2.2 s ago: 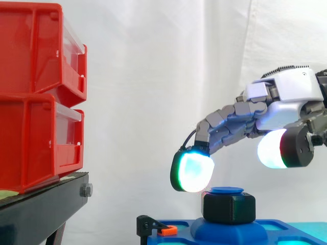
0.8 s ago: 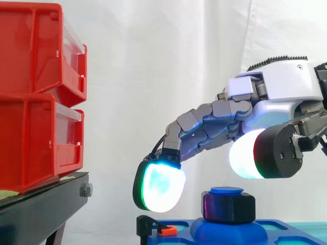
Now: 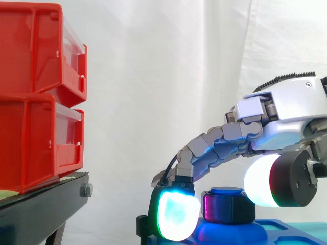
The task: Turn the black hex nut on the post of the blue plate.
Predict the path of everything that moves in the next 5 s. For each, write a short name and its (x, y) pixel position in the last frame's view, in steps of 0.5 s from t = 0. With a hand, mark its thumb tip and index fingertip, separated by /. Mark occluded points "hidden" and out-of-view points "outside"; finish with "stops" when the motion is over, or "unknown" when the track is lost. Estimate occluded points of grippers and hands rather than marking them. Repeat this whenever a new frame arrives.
robot hand with glowing fingertips: (248, 186)/(184, 230) (250, 185)/(187, 229) (252, 182)/(190, 225) (253, 178)/(192, 221) (254, 175)/(193, 216) (254, 171)/(194, 210) (254, 169)/(194, 207) (255, 167)/(194, 204) (257, 164)/(195, 200) (258, 156)/(197, 191) (249, 135)/(187, 174)

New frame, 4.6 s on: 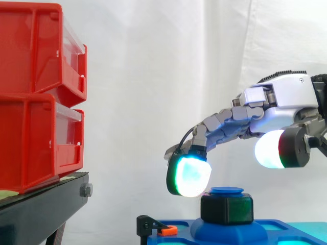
robot hand with glowing fingertips: (259, 154)/(197, 189) (246, 131)/(184, 170) (248, 146)/(185, 183) (249, 161)/(186, 197) (250, 176)/(186, 210) (250, 177)/(190, 210) (254, 184)/(194, 213) (253, 185)/(195, 212) (256, 194)/(195, 211) (258, 203)/(195, 210) (261, 212)/(195, 209)

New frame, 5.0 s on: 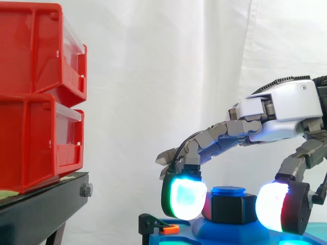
robot hand with glowing fingertips: (261, 212)/(195, 209) (254, 214)/(196, 208) (253, 217)/(196, 208) (256, 218)/(196, 208) (263, 179)/(201, 184) (271, 114)/(210, 144) (316, 89)/(286, 127) (326, 92)/(325, 127) (326, 92)/(326, 126) stops

